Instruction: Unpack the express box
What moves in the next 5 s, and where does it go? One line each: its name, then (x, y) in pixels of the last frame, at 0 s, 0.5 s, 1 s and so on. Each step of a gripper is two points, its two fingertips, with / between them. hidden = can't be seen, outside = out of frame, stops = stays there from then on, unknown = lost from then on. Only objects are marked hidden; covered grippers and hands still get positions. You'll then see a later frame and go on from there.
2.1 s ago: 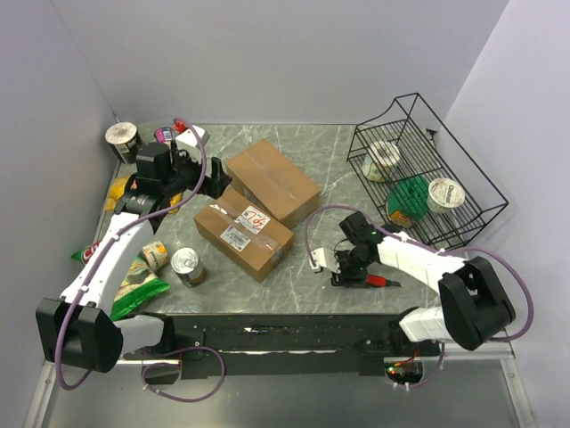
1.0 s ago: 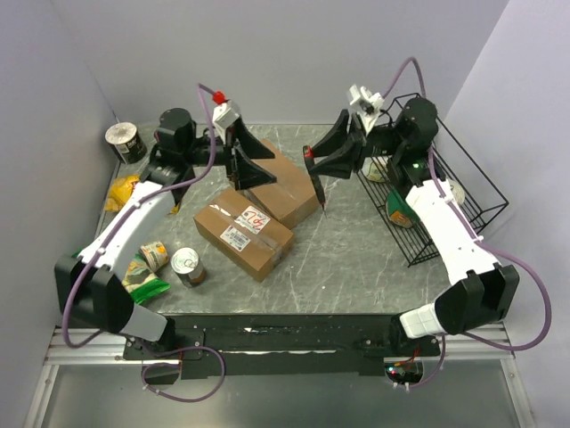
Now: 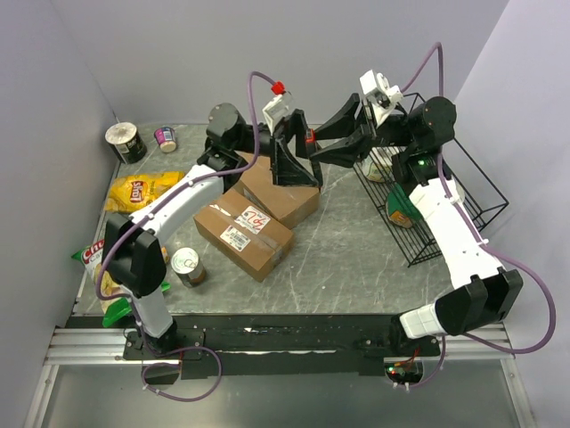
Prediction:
red and black utility knife: (315, 160) (314, 156) (311, 153) (296, 162) (284, 175) (283, 176) (281, 178) (281, 178) (282, 178) (284, 173) (286, 168)
robot's left gripper: (329, 161)/(318, 183) (327, 172)/(322, 179) (319, 174)/(315, 181) (298, 176)/(300, 183) (281, 182)/(285, 191) (279, 184)/(284, 192) (279, 183)/(284, 191) (270, 182)/(273, 190) (278, 186)/(278, 192) (278, 184)/(278, 186) (280, 176)/(280, 179)
robot's right gripper: (308, 154)/(306, 138) (307, 146)/(306, 130) (315, 157)/(313, 123) (339, 117)/(364, 90) (313, 179)/(327, 159) (292, 176)/(304, 162) (287, 165)/(289, 163) (292, 170)/(294, 166) (292, 169)/(293, 165) (293, 168)/(301, 146) (296, 178)/(297, 160)

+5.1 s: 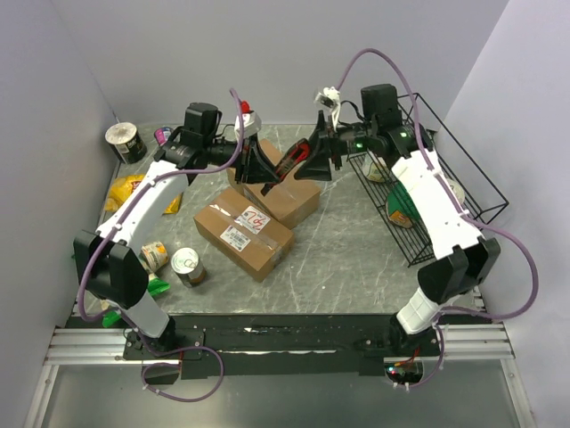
red and black utility knife: (286, 167) (287, 168) (288, 167) (288, 165) (292, 159) (291, 163) (256, 165) (244, 179) (235, 190) hidden hidden
robot's left gripper: (281, 177)/(281, 179) (284, 176)/(284, 179) (287, 176)/(286, 178) (287, 176)/(286, 178) (229, 159)/(246, 177) (186, 195)/(211, 201) (195, 220)/(213, 217) (203, 223)/(216, 219) stops
robot's right gripper: (293, 176)/(294, 159) (284, 175)/(286, 162) (283, 174)/(284, 165) (283, 168)/(284, 164) (291, 160)/(293, 156) (286, 163)/(290, 158) (247, 166)/(251, 161) (229, 174)/(233, 169) (223, 189)/(228, 184) (216, 198)/(220, 193) (216, 203)/(220, 198)

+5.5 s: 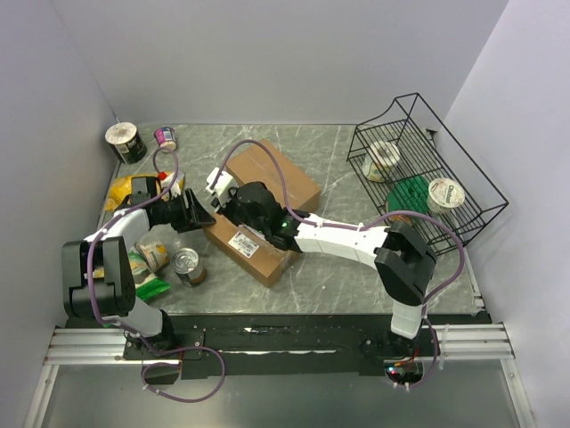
cardboard box with white labels: (252, 238) (252, 238) (253, 239) (255, 241) (256, 242) (256, 242) (259, 243) (264, 244) stops
robot's left gripper: (205, 225)/(215, 220) (205, 225)/(214, 221) (206, 224)/(214, 219) (207, 225)/(217, 219) (206, 204)/(218, 200) (227, 208)/(237, 203) (236, 205)/(239, 204) (237, 207)/(239, 206) (230, 208)/(236, 205) (242, 201)/(252, 200) (235, 213)/(246, 212)
robot's right gripper: (219, 204)/(223, 199) (220, 206)/(224, 200) (224, 207)/(228, 202) (231, 210)/(235, 205) (233, 210)/(237, 205) (232, 211)/(236, 206) (236, 213)/(240, 208) (242, 217)/(246, 212) (245, 209)/(249, 203) (251, 217)/(254, 211) (249, 224)/(252, 218)

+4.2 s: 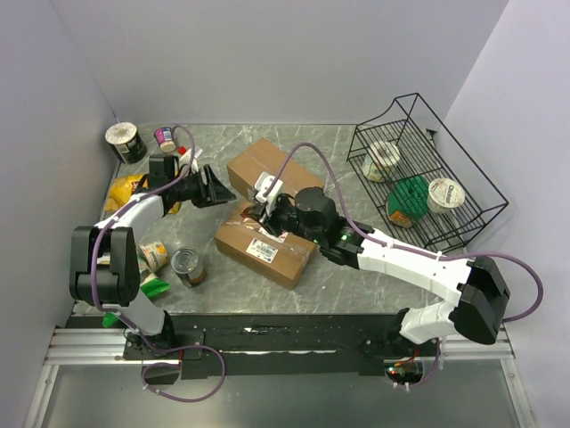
red and black utility knife: (261, 213) (262, 215) (257, 220) (254, 223) (255, 223) (258, 223) (265, 224) (278, 225) (285, 225) (281, 223) (278, 220)
robot's left gripper: (227, 200)/(236, 197) (239, 207)/(250, 206) (232, 214)/(242, 213) (232, 214)/(242, 213) (232, 214)/(241, 213) (233, 214)/(241, 213) stops
robot's right gripper: (250, 213)/(253, 207) (250, 218)/(254, 212) (246, 225)/(249, 219) (240, 224)/(243, 218) (241, 224)/(244, 218) (245, 224)/(248, 218) (254, 227)/(257, 221) (264, 230)/(267, 225) (284, 233)/(287, 228) (286, 225)/(288, 219) (268, 224)/(271, 218)

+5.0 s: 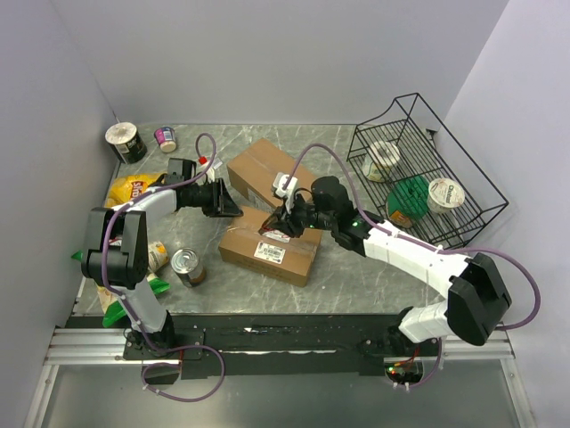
red and black utility knife: (278, 220) (281, 222) (289, 225) (294, 226) (283, 222) (279, 221) (286, 224) (288, 222) (284, 215) (280, 218) (290, 226)
robot's right gripper: (268, 224)/(271, 218) (272, 227)/(274, 221) (282, 232)/(284, 226) (286, 230)/(289, 224) (272, 220)/(274, 215) (272, 223)/(275, 218) (280, 228)/(283, 223) (282, 223)/(286, 218) (279, 216)/(283, 211) (271, 220)/(275, 215) (282, 229)/(286, 224)

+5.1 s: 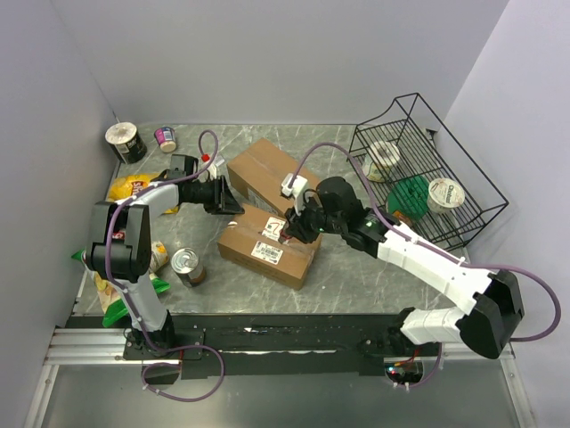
red and black utility knife: (293, 228) (295, 227) (288, 223) (281, 222) (283, 224) (279, 220) (278, 219) (278, 219) (280, 222) (296, 229) (307, 232)
robot's right gripper: (285, 231)/(288, 226) (291, 232)/(295, 227) (277, 222)/(280, 217) (271, 224)/(274, 218) (281, 231)/(284, 226) (272, 222)/(274, 217) (269, 223)/(272, 218) (270, 222)/(272, 216) (273, 226)/(275, 220) (287, 234)/(290, 228) (297, 238)/(299, 233)

